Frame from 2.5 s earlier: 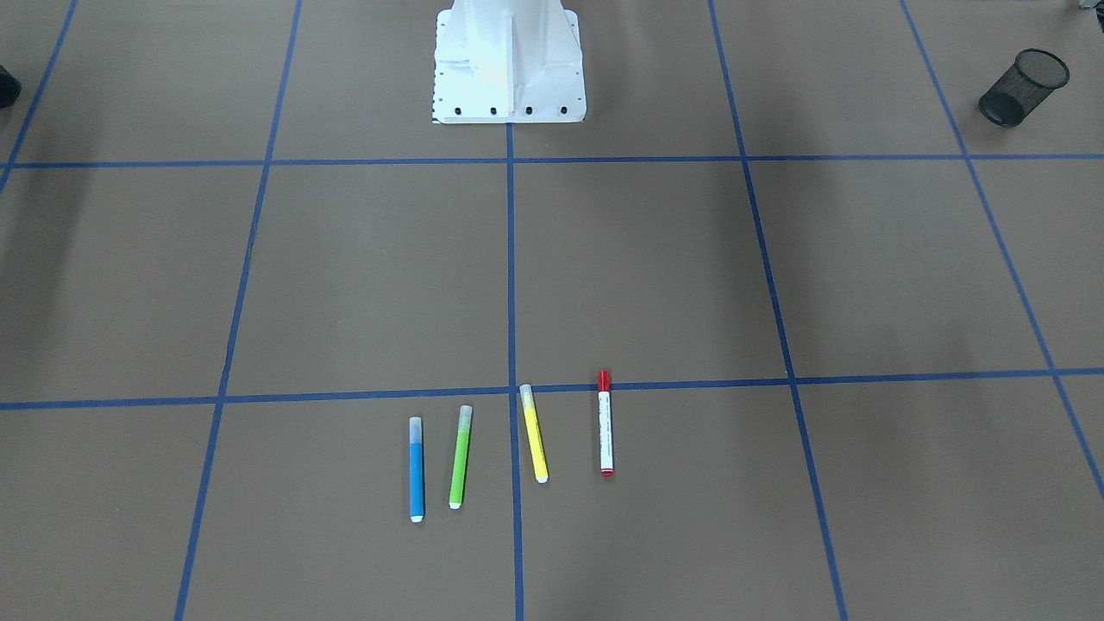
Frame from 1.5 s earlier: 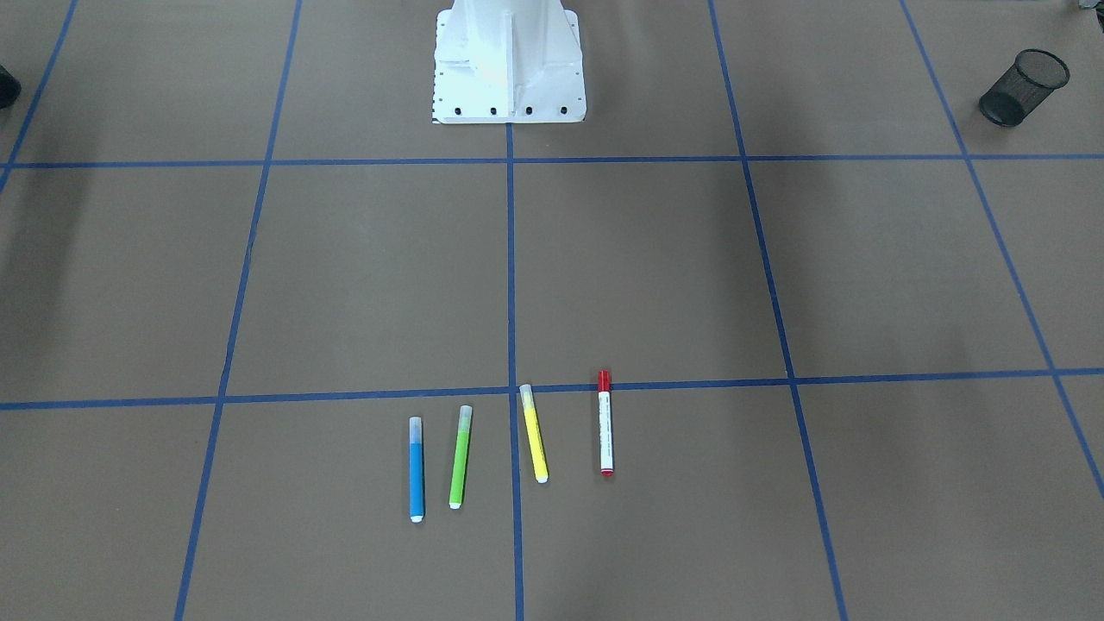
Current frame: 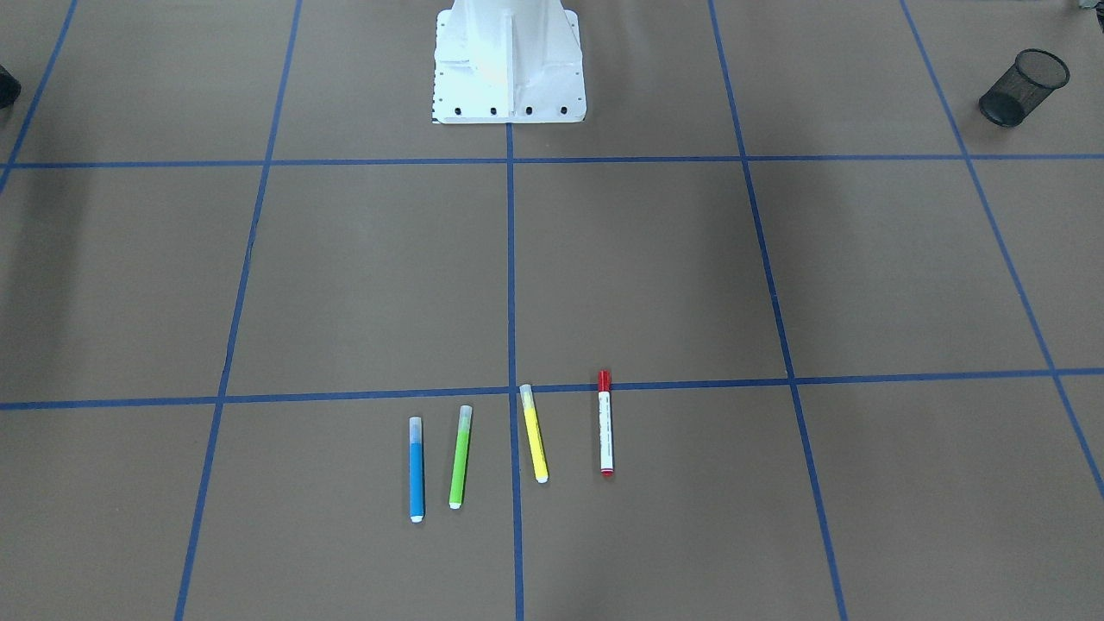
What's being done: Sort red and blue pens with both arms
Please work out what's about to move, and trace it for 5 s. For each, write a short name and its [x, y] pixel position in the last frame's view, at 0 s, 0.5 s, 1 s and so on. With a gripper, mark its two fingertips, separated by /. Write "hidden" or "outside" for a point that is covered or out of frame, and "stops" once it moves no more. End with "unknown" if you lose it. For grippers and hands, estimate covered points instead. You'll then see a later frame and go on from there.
red and white marker: [605, 424] [605, 424] [605, 424] [605, 424] [605, 424] [605, 424] [605, 424] [605, 424] [620, 428] [635, 432] [651, 436]
robot's left gripper: outside outside/[1098, 230] [1037, 320]/[969, 297] [896, 378]/[830, 352] [765, 408]/[698, 389] [663, 424]/[599, 410] [629, 417]/[573, 407] [615, 414]/[582, 410] [613, 413]/[588, 410] [601, 410]/[590, 409] [641, 421]/[629, 420]
robot's right gripper: outside outside outside [70, 300]/outside [106, 300]/[22, 316] [124, 292]/[42, 311] [130, 290]/[50, 309] [133, 292]/[53, 311] [132, 295]/[53, 313] [131, 297]/[52, 315] [153, 297]/[75, 314]

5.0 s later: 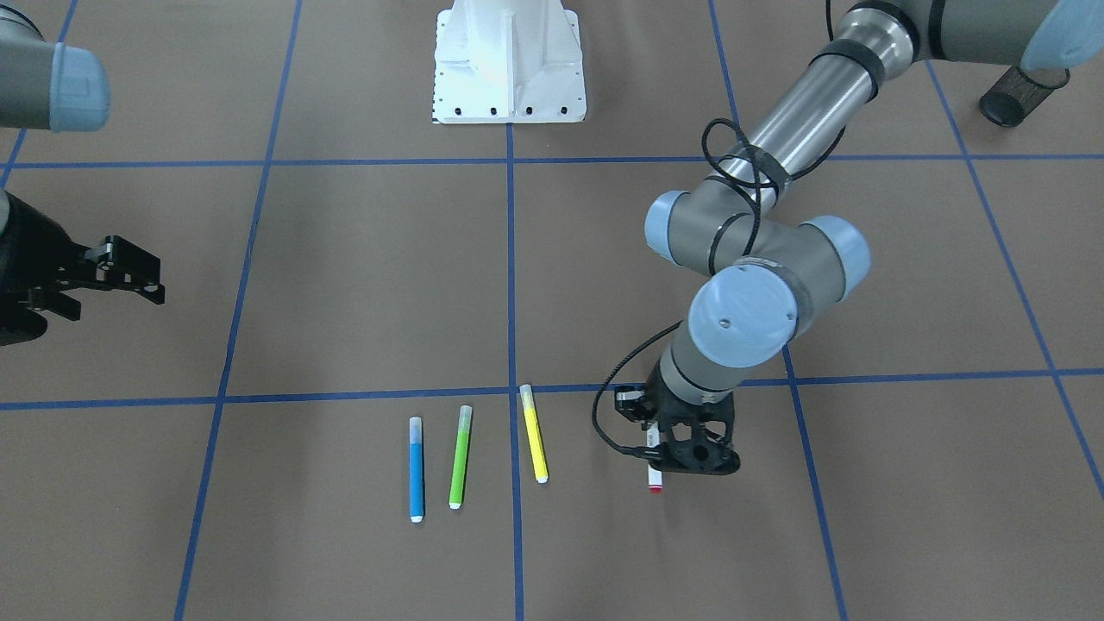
red and white marker: [652, 436] [785, 429] [918, 421] [1013, 408] [1009, 378] [1005, 349] stops
robot's left gripper: [652, 423]/[640, 422] [830, 446]/[818, 445] [955, 438]/[942, 435] [1002, 378]/[989, 376] [997, 335]/[984, 333] stops
robot's right gripper: [163, 298]/[85, 314] [310, 349]/[235, 356] [392, 418]/[323, 429] [441, 413]/[376, 423] [440, 421]/[383, 430] [430, 433]/[377, 441] [427, 440]/[384, 446] [436, 441]/[395, 447] [436, 443]/[402, 448] [427, 444]/[398, 448] [420, 445]/[405, 447]

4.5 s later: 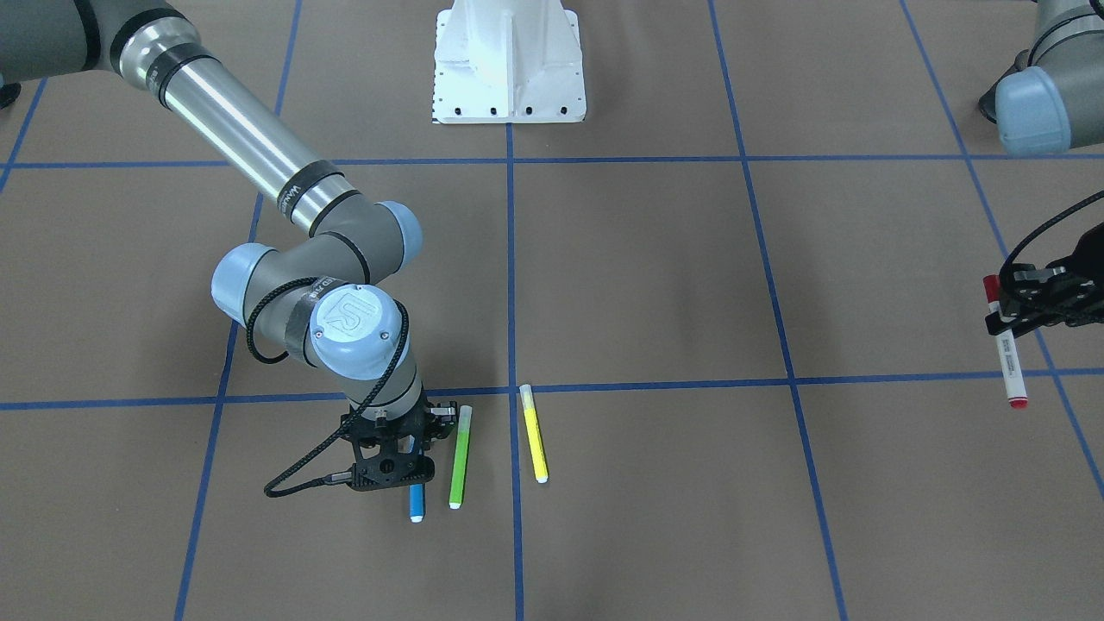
red and white marker: [1004, 343] [1004, 342] [1004, 342] [1004, 342] [1016, 329] [1033, 313] [1048, 279] [1061, 230] [1075, 193] [1088, 178] [1090, 181]
blue marker: [416, 469] [413, 469] [411, 472] [408, 477] [291, 449] [133, 410] hidden hidden hidden hidden hidden
robot's left gripper: [997, 331]/[984, 329] [997, 331]/[984, 329] [997, 330]/[983, 328] [996, 330]/[983, 328] [1003, 326]/[989, 324] [1025, 312]/[1012, 309] [1034, 287]/[1021, 285] [1041, 237]/[1029, 235] [1067, 185]/[1055, 183] [1077, 173]/[1065, 171] [1082, 176]/[1070, 173]
robot's right gripper: [427, 444]/[398, 448] [420, 445]/[405, 447] [419, 445]/[407, 447] [417, 451]/[405, 452] [374, 437]/[360, 438] [182, 402]/[166, 404] outside outside outside outside outside

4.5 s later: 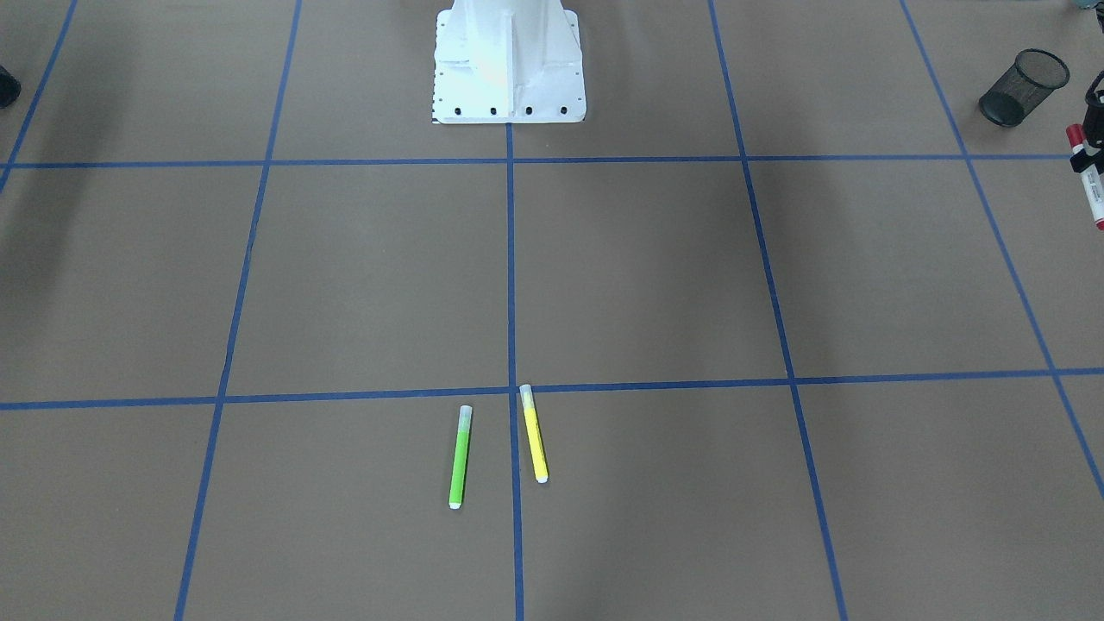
red and white marker: [1088, 178] [1090, 181] [1092, 184] [1092, 185] [1094, 160] [1098, 126] [1101, 92] [1101, 62] [1099, 33] [1082, 32] [1061, 38]
robot's left gripper: [1077, 173]/[1065, 171] [1082, 176]/[1070, 173] [1083, 180]/[1070, 178] [1083, 181]/[1070, 179] [1083, 181]/[1070, 179] [1084, 164]/[1072, 163] [1100, 127]/[1089, 128] [1101, 82]/[1093, 85] [1090, 39]/[1083, 42] [1055, 21]/[1051, 25] [1034, 25]/[1031, 28]

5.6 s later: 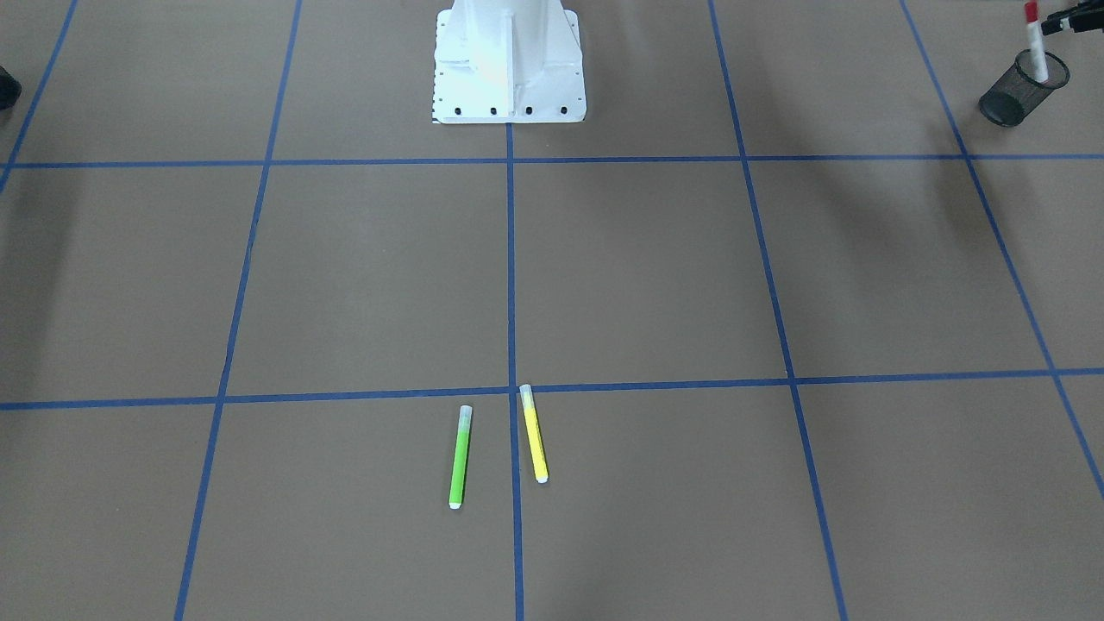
red and white marker: [1037, 45] [1026, 77] stops
robot's left gripper: [1033, 26]/[1029, 31] [1062, 28]/[1047, 44] outside outside outside outside outside stops

